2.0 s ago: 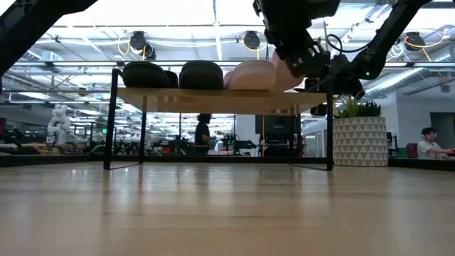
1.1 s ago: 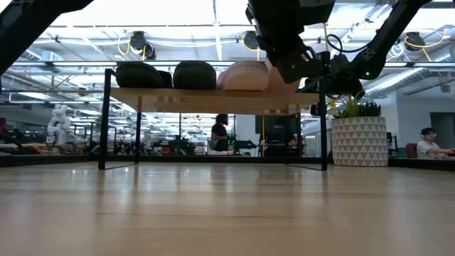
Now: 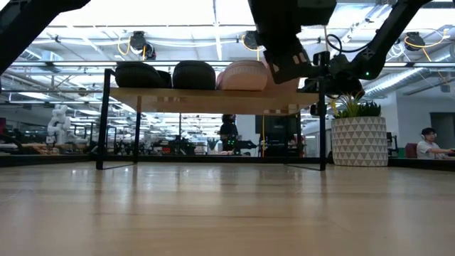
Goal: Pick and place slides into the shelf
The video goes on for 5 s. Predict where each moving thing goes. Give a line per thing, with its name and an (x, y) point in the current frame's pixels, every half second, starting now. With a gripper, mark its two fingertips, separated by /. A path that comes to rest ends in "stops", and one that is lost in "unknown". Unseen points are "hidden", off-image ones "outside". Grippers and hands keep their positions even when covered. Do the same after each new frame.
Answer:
pink slide: (278, 73) (273, 75) (274, 76) (274, 77) (277, 78) (277, 78) (279, 78) (280, 80) (279, 83) stops
wooden shelf with black legs: (211, 108) (205, 108) (204, 108) (203, 108) (203, 108) (202, 108) (202, 108) (202, 109) stops
robot's left gripper: (285, 61)/(287, 64) (278, 66)/(280, 70) (278, 81)/(279, 84) (280, 85)/(282, 88) (282, 84)/(291, 92) (279, 81)/(292, 92) (282, 77)/(297, 87) (284, 80)/(300, 89) (283, 85)/(300, 93) (282, 88)/(303, 95) (278, 86)/(311, 97)

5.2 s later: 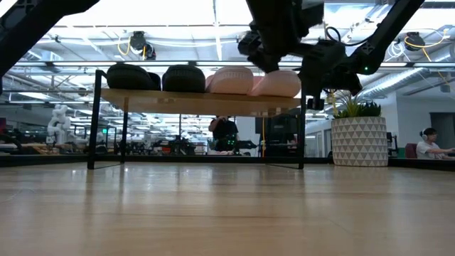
robot's left gripper: (281, 80)/(314, 92) (295, 20)/(335, 28) outside outside outside outside outside (16, 32)/outside outside outside outside
robot's right gripper: (294, 69)/(293, 79) (294, 69)/(293, 80) (294, 64)/(293, 75) (308, 27)/(305, 39) outside (421, 32)/(417, 44) (356, 82)/(355, 94) (343, 115)/(342, 123) (322, 119)/(322, 124) (312, 131)/(313, 135) (294, 132)/(296, 135)

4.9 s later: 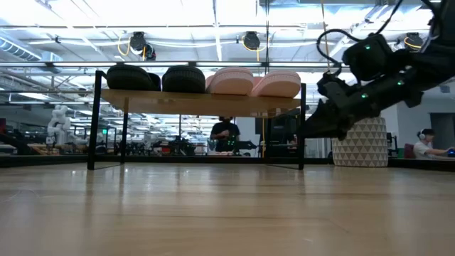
robot's left gripper: outside outside outside outside outside outside outside outside outside (53, 30)/outside outside
robot's right gripper: (297, 130)/(299, 134) (294, 139)/(296, 142) (294, 140)/(295, 141) (296, 143)/(297, 144) (301, 149)/(301, 150) (303, 150)/(303, 151) (311, 161)/(313, 163) (318, 160)/(322, 164) (345, 127)/(346, 138) outside outside

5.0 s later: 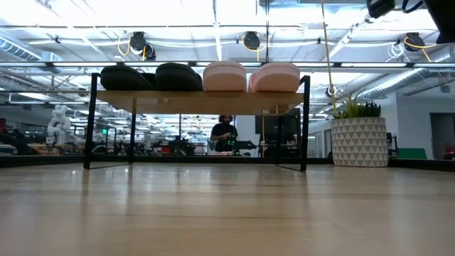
robot's left gripper: outside (79, 51)/(78, 12) (84, 55)/(83, 19) (81, 48)/(67, 3) (60, 60)/(35, 3) (73, 44)/outside (111, 51)/(90, 7) (118, 61)/(104, 27) (107, 79)/(91, 48) (95, 87)/(69, 52) (92, 109)/(73, 88)
robot's right gripper: outside outside outside outside outside outside outside outside/(353, 5) (358, 41)/(345, 54) (346, 49)/(337, 61) (343, 62)/(336, 73)

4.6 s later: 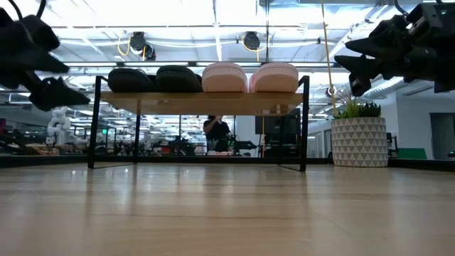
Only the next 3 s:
robot's left gripper: (91, 100)/(68, 70) (91, 112)/(73, 93) (91, 116)/(75, 99) (88, 118)/(69, 98) stops
robot's right gripper: (346, 50)/(337, 61) (344, 62)/(335, 72) (344, 66)/(336, 76) stops

